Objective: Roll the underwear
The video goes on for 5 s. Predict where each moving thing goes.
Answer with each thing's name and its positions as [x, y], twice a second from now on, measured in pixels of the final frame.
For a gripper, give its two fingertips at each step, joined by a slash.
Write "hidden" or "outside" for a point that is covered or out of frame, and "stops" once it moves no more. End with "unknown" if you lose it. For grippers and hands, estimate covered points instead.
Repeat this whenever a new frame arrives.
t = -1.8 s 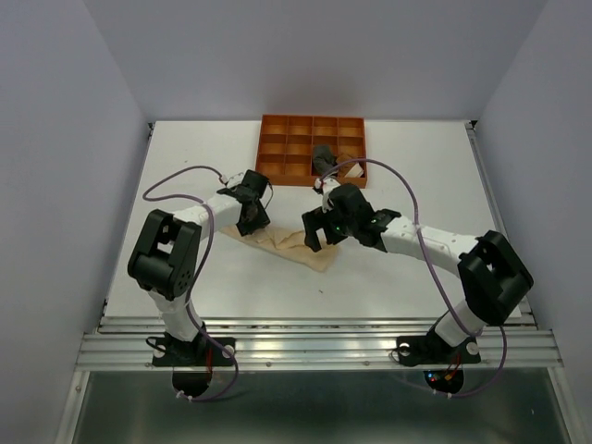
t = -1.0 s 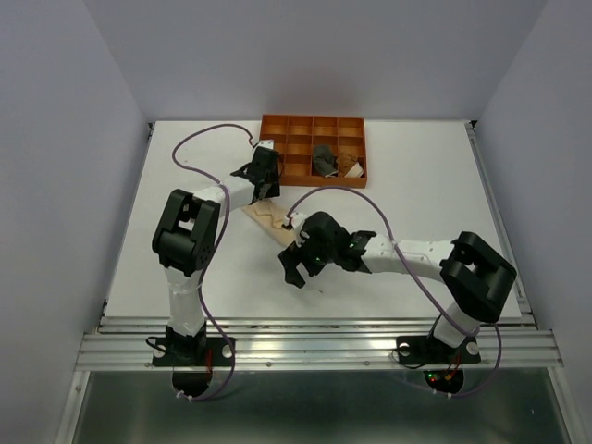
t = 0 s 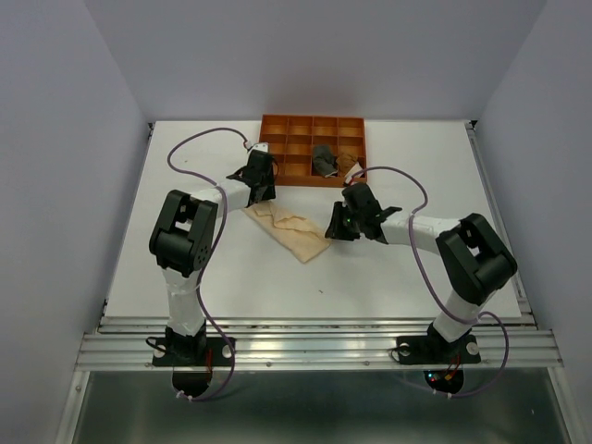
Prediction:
beige underwear: [290, 231] [283, 231] [276, 230] [274, 229] [274, 229] [275, 229] [275, 229] [272, 230] [264, 233] [255, 235] [255, 235]
robot's left gripper: [259, 193]/[269, 192] [253, 192]/[262, 190] [248, 192]/[256, 190] [245, 190]/[253, 188] [250, 190]/[258, 189] [251, 190]/[258, 189] [251, 190]/[258, 189] [250, 190]/[257, 189] [255, 189]/[262, 188] [253, 190]/[263, 188] [238, 147]/[252, 143]
robot's right gripper: [326, 235]/[330, 235] [319, 238]/[319, 238] [305, 260]/[305, 260] [302, 258]/[306, 256] [280, 232]/[291, 225] [287, 202]/[289, 202] [278, 216]/[278, 216] [280, 227]/[280, 226] [262, 249]/[262, 249] [257, 248]/[258, 247] [250, 226]/[267, 216]

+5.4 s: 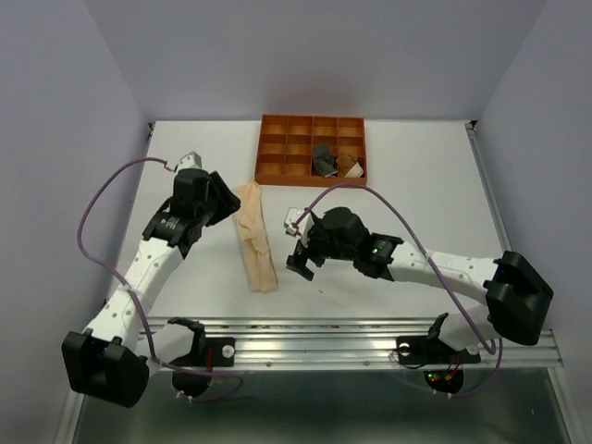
beige underwear: [255, 235] [254, 235] [254, 236] [254, 243] [256, 249] [258, 242] [258, 239] stops
robot's left gripper: [224, 208]/[239, 200] [233, 266]/[245, 256] [236, 271]/[248, 262] [235, 273]/[246, 264] [235, 277]/[246, 269] [235, 279]/[246, 272] [231, 275]/[242, 267] [236, 276]/[250, 268] [236, 275]/[249, 267] [241, 272]/[251, 266] [247, 269]/[247, 269]
robot's right gripper: [285, 267]/[294, 236] [275, 301]/[271, 270] [272, 305]/[267, 278] [266, 290]/[266, 290] [267, 297]/[267, 297] [265, 282]/[265, 282] [264, 272]/[264, 272] [264, 270]/[264, 270] [264, 269]/[264, 269] [264, 269]/[264, 269] [261, 263]/[269, 259]

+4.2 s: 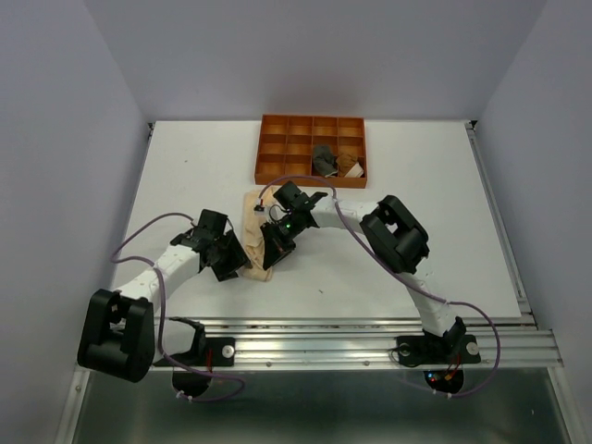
beige underwear: [258, 234] [257, 236] [257, 238] [256, 243] [256, 247] [255, 250] [253, 251] [257, 252] [267, 254] [270, 252] [271, 250]
robot's left gripper: [237, 274]/[250, 265] [246, 269]/[249, 267] [247, 272]/[247, 272] [246, 282]/[246, 282] [246, 287]/[246, 287] [246, 292]/[246, 292] [247, 295]/[247, 294] [230, 282]/[240, 272] [238, 280]/[248, 270] [244, 278]/[256, 268] [247, 282]/[259, 274]
robot's right gripper: [264, 269]/[264, 269] [264, 267]/[264, 267] [264, 259]/[270, 251] [266, 291]/[264, 272] [257, 297]/[255, 276] [259, 304]/[259, 284] [255, 293]/[255, 290] [267, 296]/[267, 294] [267, 291]/[268, 291] [267, 284]/[268, 285] [268, 281]/[270, 281]

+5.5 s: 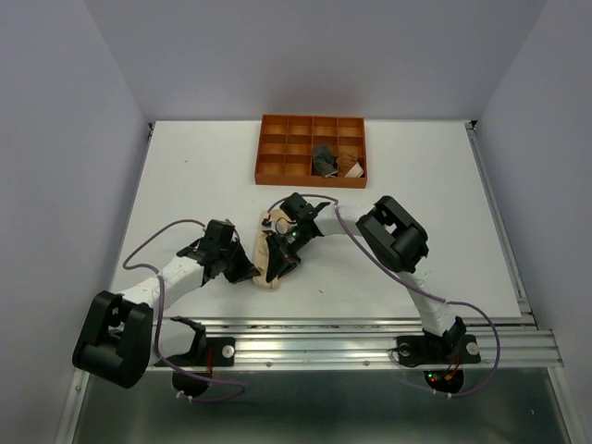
beige underwear: [271, 250] [267, 249] [273, 248] [271, 248] [268, 246] [268, 245] [279, 249] [286, 251] stops
robot's left gripper: [257, 273]/[257, 273] [255, 280]/[255, 280] [257, 274]/[257, 274] [255, 276]/[255, 276] [257, 279]/[257, 279] [257, 280]/[260, 278] [240, 275]/[252, 267] [248, 272]/[260, 263] [258, 273]/[270, 265] [261, 276]/[272, 268] [271, 269]/[274, 267]
robot's right gripper: [269, 281]/[271, 281] [270, 267]/[278, 261] [265, 301]/[264, 279] [263, 300]/[262, 278] [264, 296]/[264, 278] [265, 284]/[266, 279] [272, 284]/[274, 279] [276, 276]/[277, 274] [279, 275]/[281, 275] stops

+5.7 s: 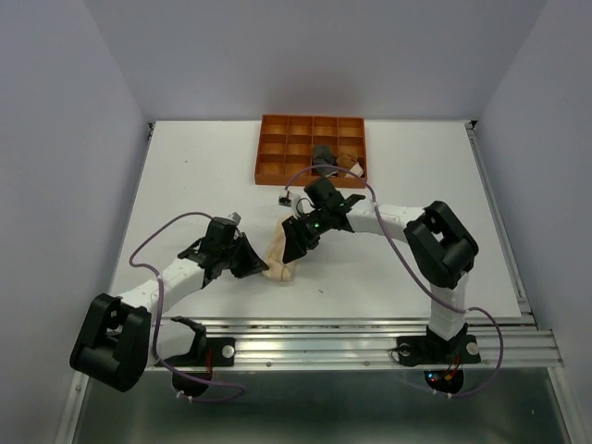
beige underwear: [286, 250] [285, 255] [284, 259] [283, 264] [282, 264] [282, 262] [289, 260] stops
robot's left gripper: [266, 267]/[266, 267] [264, 270]/[264, 270] [262, 281]/[262, 281] [261, 282]/[261, 282] [261, 284]/[261, 284] [261, 285]/[264, 283] [247, 274]/[259, 266] [252, 262]/[266, 253] [256, 275]/[277, 263] [261, 274]/[280, 263] [276, 269]/[276, 268]
robot's right gripper: [282, 262]/[288, 256] [271, 283]/[276, 267] [271, 290]/[276, 271] [268, 299]/[271, 278] [273, 300]/[275, 282] [273, 296]/[274, 291] [275, 285]/[277, 282] [283, 282]/[285, 280] stops

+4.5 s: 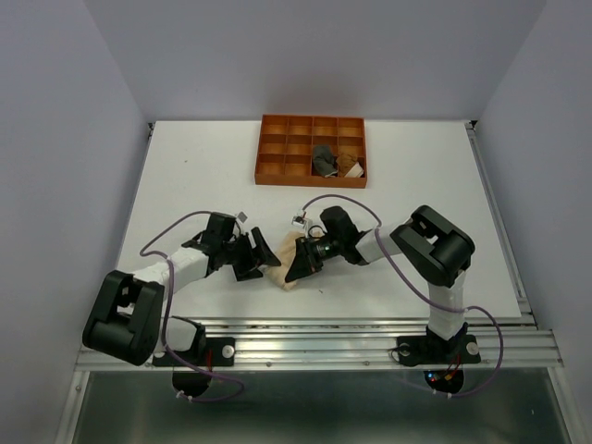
beige underwear: [292, 261] [292, 261] [285, 260] [282, 263] [280, 264] [279, 265] [281, 264] [282, 260] [282, 261] [287, 261] [288, 261]
robot's left gripper: [263, 274]/[279, 263] [276, 269]/[276, 269] [268, 272]/[268, 272] [265, 279]/[265, 279] [264, 282]/[264, 282] [265, 282]/[265, 282] [266, 280]/[266, 280] [253, 268]/[263, 261] [247, 259]/[258, 250] [254, 269]/[266, 260] [259, 272]/[272, 263]
robot's right gripper: [286, 280]/[288, 279] [286, 279]/[288, 279] [292, 270]/[298, 263] [276, 294]/[279, 277] [270, 299]/[274, 279] [272, 302]/[275, 282] [274, 292]/[275, 287] [274, 284]/[276, 279] [277, 280]/[279, 276] [281, 276]/[283, 275] [281, 277]/[283, 275]

